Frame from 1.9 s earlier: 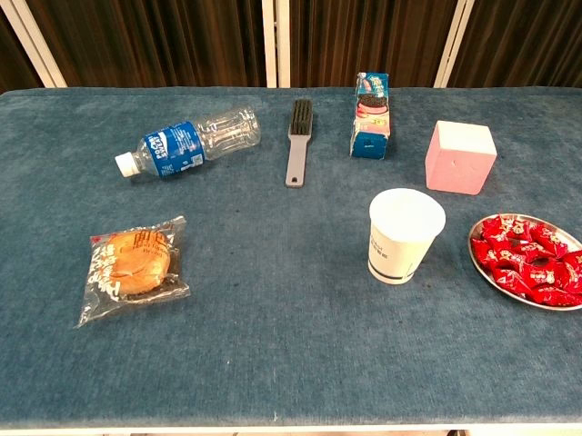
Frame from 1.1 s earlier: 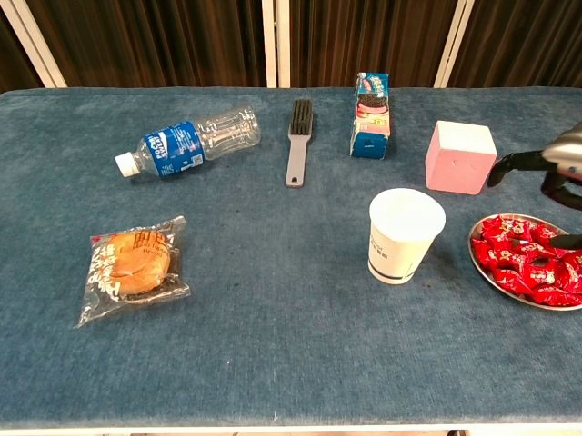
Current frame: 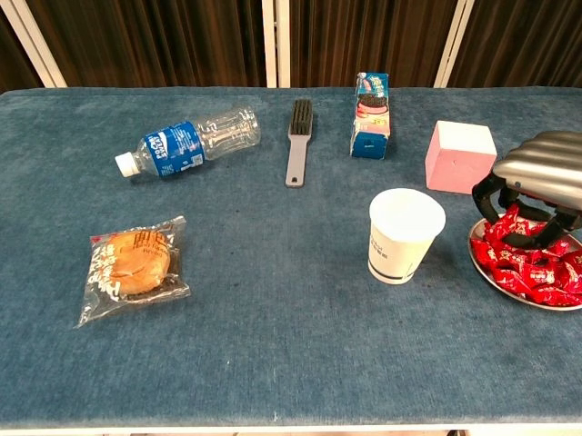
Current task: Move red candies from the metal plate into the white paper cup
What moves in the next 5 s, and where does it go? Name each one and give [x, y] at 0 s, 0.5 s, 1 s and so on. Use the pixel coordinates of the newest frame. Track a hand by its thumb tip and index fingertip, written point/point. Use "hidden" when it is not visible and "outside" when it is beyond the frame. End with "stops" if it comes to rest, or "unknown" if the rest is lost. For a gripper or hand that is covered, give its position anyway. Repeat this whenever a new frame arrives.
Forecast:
red wrapped candy: [502, 224] [476, 156] [405, 202] hidden hidden hidden hidden hidden hidden hidden hidden
red wrapped candy: [497, 239] [497, 237] [497, 237] [497, 237] [497, 237] [495, 237] [490, 231] [497, 202] [455, 187] [411, 214] [400, 234]
right robot hand: [504, 239]/[494, 222] [473, 176]/[464, 154] [416, 205]/[397, 186] [483, 188]/[444, 146] [527, 238]/[497, 208] [511, 249]/[485, 222] [500, 244]/[481, 219] [507, 212]/[491, 186] [467, 197]/[450, 170] [435, 209]/[411, 182] [466, 193]/[434, 155]

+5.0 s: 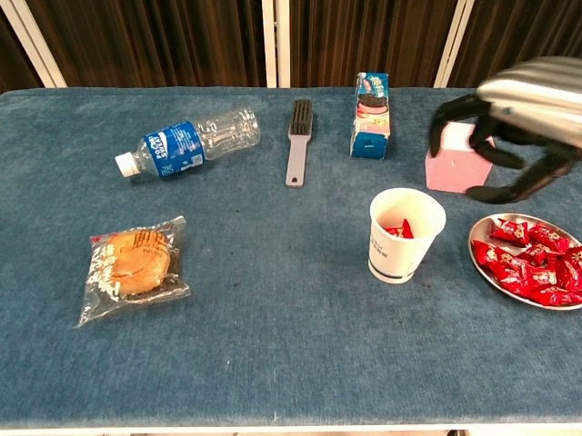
red wrapped candy: [486, 254] [486, 254] [484, 254] [483, 257] [495, 250] [499, 159] [414, 192] [391, 233] stops
red wrapped candy: [513, 281] [513, 281] [512, 282] [511, 282] [514, 281] [506, 277] [506, 277] [506, 277] [505, 277] [505, 277] [505, 271]
red wrapped candy: [510, 264] [510, 264] [509, 270] [509, 272] [520, 275] stops
right robot hand: [466, 193]/[434, 155] [527, 251]/[497, 221] [498, 259]/[472, 237] [495, 255]/[479, 245] [497, 257]/[494, 240] [497, 170]/[503, 148] [415, 203]/[409, 183] [440, 213]/[418, 190] [525, 263]/[487, 218] [522, 295]/[483, 257] [520, 285]/[494, 256]

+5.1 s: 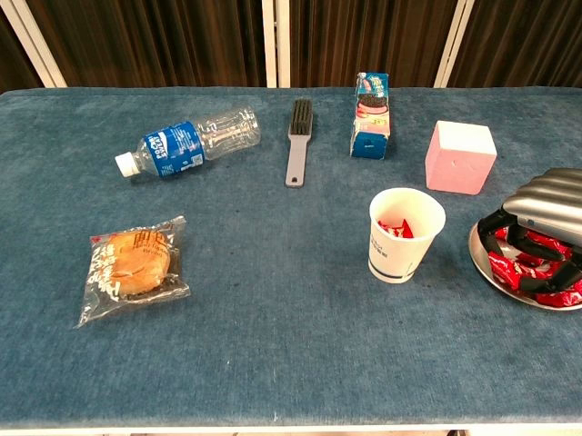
red wrapped candy: [506, 270] [481, 174] [401, 223] [408, 231] [408, 231] [408, 231] [408, 231] [408, 231] [408, 231] [408, 231] [400, 234]
red wrapped candy: [524, 272] [514, 268] [514, 268] [514, 268] [511, 265] [505, 260] [505, 258] [504, 241] [460, 186] [407, 200] [395, 230]
red wrapped candy: [547, 279] [546, 279] [546, 279] [546, 279] [543, 276] [539, 270] [539, 262] [542, 268] stops
right robot hand: [519, 283]/[497, 255] [495, 192]/[474, 157] [414, 208]/[387, 183] [505, 197]/[468, 155] [525, 258]/[491, 220] [528, 280]/[498, 245] [518, 270]/[503, 248] [513, 251]/[503, 234] [470, 195]/[459, 177] [414, 205]/[401, 190] [458, 193]/[436, 162]

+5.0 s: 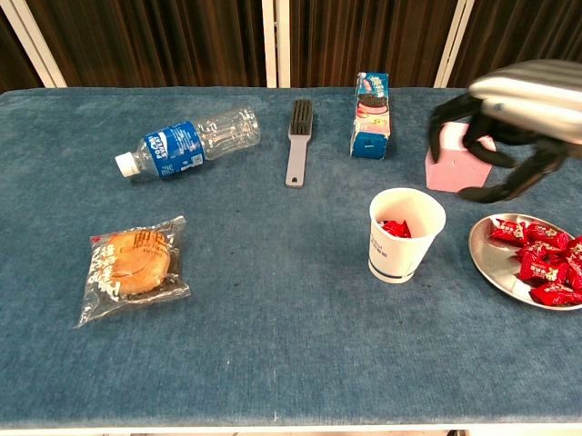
red wrapped candy: [508, 232] [508, 232] [508, 231] [507, 232] [497, 200] [412, 175] [396, 221] stops
right robot hand: [458, 193]/[436, 162] [543, 220]/[527, 194] [522, 238]/[508, 214] [507, 247]/[496, 222] [492, 210]/[488, 190] [409, 188]/[401, 164] [406, 212]/[376, 189] [525, 216]/[490, 178] [557, 279]/[524, 246] [550, 285]/[521, 255] [540, 279]/[527, 253]

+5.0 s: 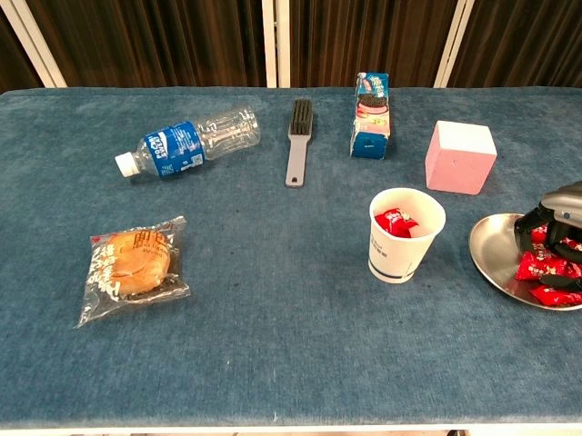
red wrapped candy: [538, 267] [478, 174] [408, 191] [412, 228] stops
red wrapped candy: [570, 272] [567, 272] [567, 272] [567, 272] [567, 272] [567, 272] [564, 270] [565, 264] [566, 251] [461, 158] [406, 203]
red wrapped candy: [545, 254] [539, 256] [538, 256] [538, 256] [538, 256] [538, 256] [524, 250] stops
right robot hand: [540, 279]/[527, 253] [480, 185]/[468, 156] [408, 195]/[395, 169] [429, 207]/[405, 186] [529, 200]/[500, 166] [580, 277]/[560, 239] [576, 286]/[543, 253] [562, 284]/[545, 261] [555, 261]/[553, 252] [454, 169]/[453, 160] [404, 206]/[398, 198]

